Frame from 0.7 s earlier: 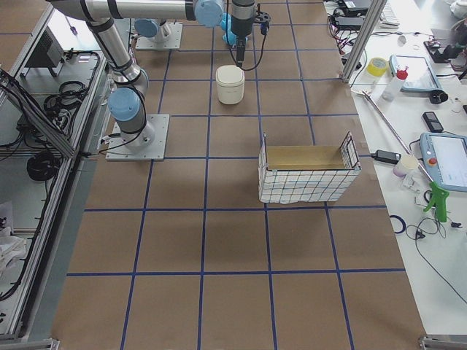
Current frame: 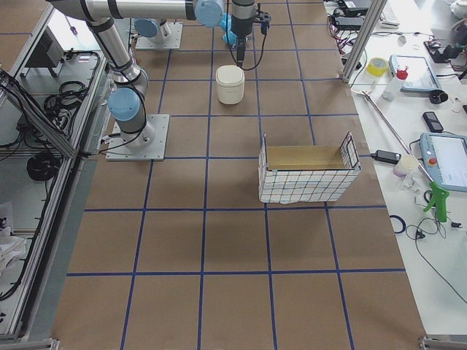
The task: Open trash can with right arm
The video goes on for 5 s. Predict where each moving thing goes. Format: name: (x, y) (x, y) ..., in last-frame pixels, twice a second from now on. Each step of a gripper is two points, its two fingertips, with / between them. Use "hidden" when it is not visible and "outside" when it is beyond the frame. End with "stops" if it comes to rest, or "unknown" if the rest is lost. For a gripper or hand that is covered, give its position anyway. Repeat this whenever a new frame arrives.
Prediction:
black robot gripper: (239, 64)/(241, 64) (238, 64)/(240, 64) (237, 64)/(239, 64) (236, 63)/(239, 63) (236, 63)/(239, 63) (236, 64)/(238, 64) (235, 68)/(237, 68) (233, 73)/(236, 73) (233, 77)/(235, 77) stops

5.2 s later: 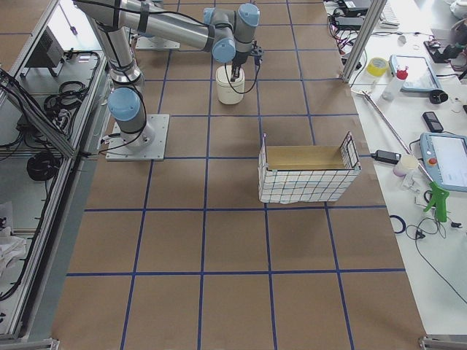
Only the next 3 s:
cream trash can lid: (230, 74) (230, 74) (230, 71) (229, 67) (229, 63) stops
black robot gripper: (232, 81)/(234, 81) (232, 82)/(234, 82) (234, 80)/(236, 80) (238, 75)/(240, 75) (242, 71)/(244, 71) (243, 68)/(246, 68) (244, 67)/(246, 67)

